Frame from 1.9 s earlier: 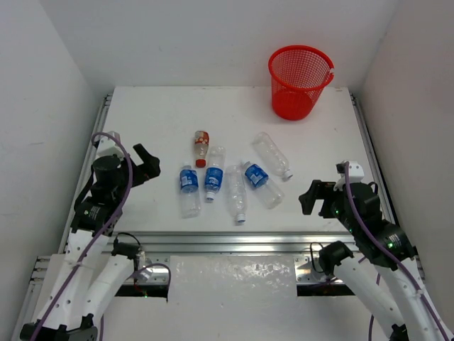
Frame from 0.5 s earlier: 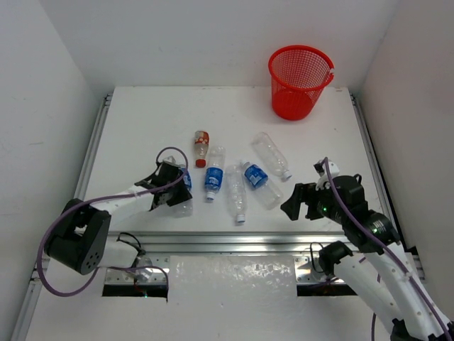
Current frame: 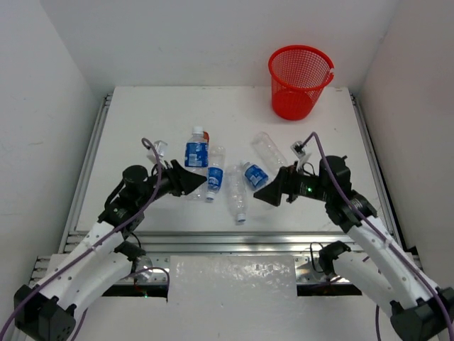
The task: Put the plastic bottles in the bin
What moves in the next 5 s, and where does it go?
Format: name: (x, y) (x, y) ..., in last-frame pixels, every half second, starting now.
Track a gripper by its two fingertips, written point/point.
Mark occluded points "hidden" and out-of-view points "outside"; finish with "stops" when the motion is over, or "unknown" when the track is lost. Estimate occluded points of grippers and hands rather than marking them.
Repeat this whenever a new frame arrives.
blue-label plastic bottle: (196, 163) (223, 179) (240, 147) hidden (299, 92) stops
blue-label plastic bottle: (214, 173) (214, 173) (214, 173) (214, 173) (214, 173) (214, 173) (214, 173) (220, 168) (238, 165) (269, 121) (299, 59)
robot's left gripper: (201, 179)/(206, 179) (225, 197)/(226, 201) (197, 165)/(217, 165) (169, 175)/(193, 172) (172, 178)/(197, 176) (197, 178)/(219, 177) (207, 183)/(220, 183) (208, 185)/(220, 186) (236, 180)/(242, 185) (202, 169)/(225, 171) (175, 181)/(201, 181)
robot's right gripper: (255, 194)/(267, 188) (223, 179)/(230, 171) (239, 137)/(248, 136) (293, 37)/(307, 39) (295, 47)/(320, 47) (287, 101)/(314, 99) (281, 154)/(304, 152) (267, 161)/(287, 158) (243, 156)/(251, 150) (251, 123)/(259, 123) (307, 37)/(317, 41)

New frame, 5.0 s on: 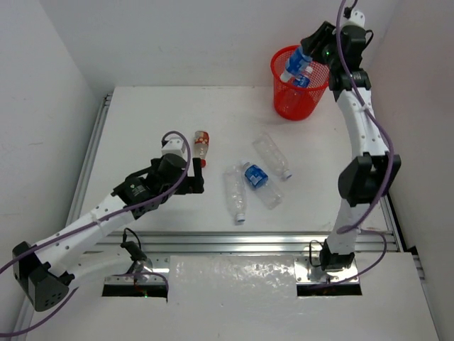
blue-label plastic bottle: (299, 58) (295, 71) (286, 82) stops
small red-capped bottle: (201, 148) (201, 148) (201, 148) (201, 148) (207, 151) (231, 166) (240, 151) (296, 65) (306, 76) hidden hidden
robot's left gripper: (176, 180)/(202, 180) (183, 182)/(209, 180) (182, 150)/(205, 144) (195, 152)/(209, 150) (205, 158)/(214, 157) (238, 171)/(239, 176) (222, 155)/(238, 158) (176, 166)/(200, 163) (175, 173)/(199, 169) (208, 187)/(231, 185) (231, 197)/(252, 197)
robot's right gripper: (305, 41)/(315, 45) (307, 43)/(328, 49) (305, 48)/(329, 55) (269, 139)/(289, 138) (253, 147)/(262, 144) (226, 161)/(230, 150) (232, 147)/(240, 142) (296, 49)/(311, 55) (302, 47)/(325, 54) (302, 55)/(329, 62) (276, 138)/(300, 140)

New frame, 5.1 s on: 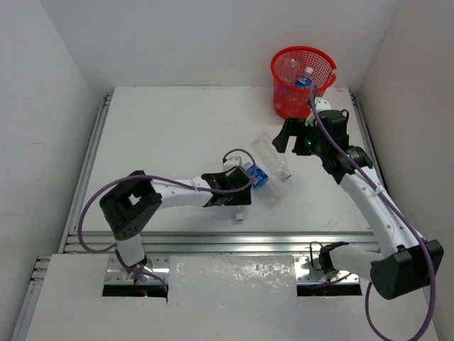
clear unlabelled bottle: (236, 193) (215, 184) (228, 182) (241, 149) (282, 90) (299, 69) (291, 73) (288, 75) stops
blue-label plastic bottle: (262, 185) (262, 185) (262, 185) (262, 185) (262, 185) (262, 185) (262, 185) (262, 185) (257, 185) (227, 188) (227, 181)
robot's left gripper: (231, 199)/(248, 199) (213, 193)/(225, 192) (230, 191)/(237, 197) (195, 169)/(219, 169) (169, 181)/(196, 180) (172, 183)/(198, 183) (195, 184)/(220, 182) (247, 177)/(271, 171) (254, 188)/(266, 184) (225, 189)/(233, 190) (230, 187)/(236, 192)
robot's right gripper: (275, 141)/(298, 143) (251, 158)/(265, 155) (226, 167)/(229, 161) (243, 131)/(251, 131) (309, 36)/(322, 43) (302, 44)/(322, 53) (309, 34)/(335, 43) (299, 138)/(325, 142) (302, 142)/(329, 146) (251, 167)/(262, 165) (219, 183)/(224, 177)

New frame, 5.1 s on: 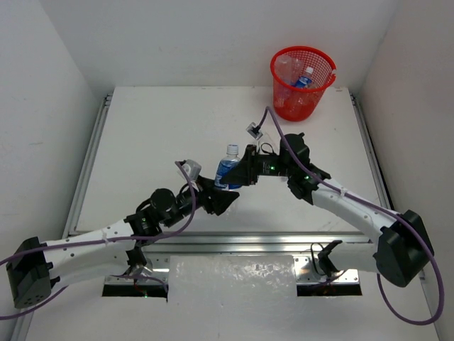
blue-label plastic bottle: (227, 180) (266, 121) (309, 62) (301, 84) (301, 83) (302, 82) (302, 82) (302, 82) (301, 83) (299, 85) (298, 86)
clear unlabelled bottle: (272, 156) (272, 156) (272, 156) (272, 156) (272, 156) (272, 156) (275, 141) (284, 93) (315, 61) hidden hidden
robot's left gripper: (229, 184)/(239, 193) (173, 176)/(198, 172) (164, 184)/(191, 184) (165, 184)/(191, 184) (155, 182)/(180, 180) (156, 182)/(182, 181) (156, 183)/(181, 181) (156, 182)/(180, 181) (158, 183)/(183, 182) stops
robot's right gripper: (221, 179)/(222, 178) (269, 104)/(279, 105) (310, 38)/(321, 41) (308, 39)/(333, 45) (266, 98)/(291, 91) (251, 137)/(270, 129) (258, 145)/(265, 142) (257, 87)/(267, 83) (320, 30)/(331, 33) (318, 29)/(329, 32) (308, 45)/(332, 47)

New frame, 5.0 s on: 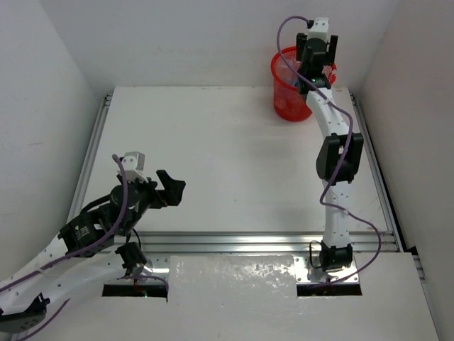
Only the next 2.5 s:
robot's left gripper: (160, 182)/(185, 182) (162, 183)/(187, 182) (161, 182)/(186, 182) (141, 179)/(168, 172) (138, 179)/(165, 171) (132, 180)/(159, 170)
robot's right gripper: (309, 45)/(331, 47) (308, 40)/(334, 41) (316, 16)/(346, 19) (259, 134)/(286, 124) (290, 195)/(316, 189) (300, 192)/(328, 190)

